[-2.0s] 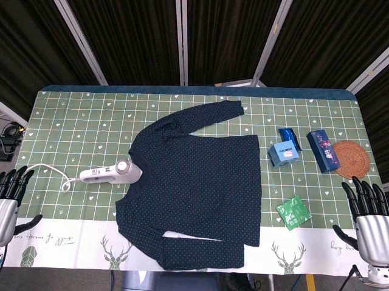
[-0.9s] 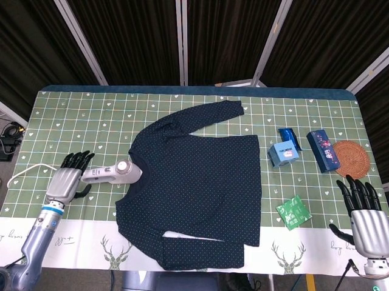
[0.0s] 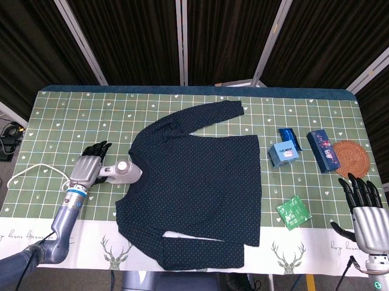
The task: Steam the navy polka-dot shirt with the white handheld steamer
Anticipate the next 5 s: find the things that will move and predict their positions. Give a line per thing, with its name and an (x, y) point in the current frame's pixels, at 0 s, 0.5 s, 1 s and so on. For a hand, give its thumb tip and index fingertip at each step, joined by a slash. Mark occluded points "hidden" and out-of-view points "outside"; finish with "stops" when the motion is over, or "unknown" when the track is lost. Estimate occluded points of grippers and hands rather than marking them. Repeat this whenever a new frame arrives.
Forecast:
white handheld steamer: (114, 173) (109, 170) (111, 170) (137, 169) (161, 173) (161, 174) (164, 180) (170, 192) (177, 203) (179, 206) (169, 195)
left robot hand: (108, 176)/(111, 144) (105, 173)/(104, 162) (106, 174)/(107, 162) (128, 172)/(132, 159) (154, 175)/(160, 163) (155, 176)/(161, 165) (158, 181)/(164, 170) (163, 190)/(172, 181) (170, 200)/(181, 191) (172, 202)/(182, 193) (162, 193)/(171, 183)
right robot hand: (331, 222)/(339, 179) (331, 222)/(339, 179) (330, 223)/(337, 179) (332, 221)/(340, 178) (340, 218)/(352, 175) stops

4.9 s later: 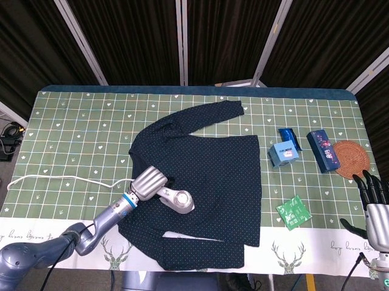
white handheld steamer: (170, 196) (163, 191) (173, 205) (173, 208) (165, 203) (155, 198) (153, 208) (153, 217) (145, 211) (139, 201) (123, 175)
left robot hand: (163, 194)/(173, 184) (157, 189)/(166, 178) (167, 202)/(177, 193) (167, 205)/(177, 195) (158, 200)/(168, 190) (148, 196)/(157, 185) (147, 205)/(157, 195) (146, 213)/(157, 204) (139, 207)/(149, 198) (132, 198)/(141, 188) (117, 177)/(122, 164)

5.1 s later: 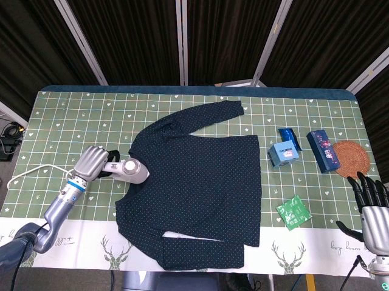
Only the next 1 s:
white handheld steamer: (120, 169) (108, 169) (107, 173)
left robot hand: (114, 172)/(118, 159) (101, 173)/(105, 159) (102, 178)/(110, 144)

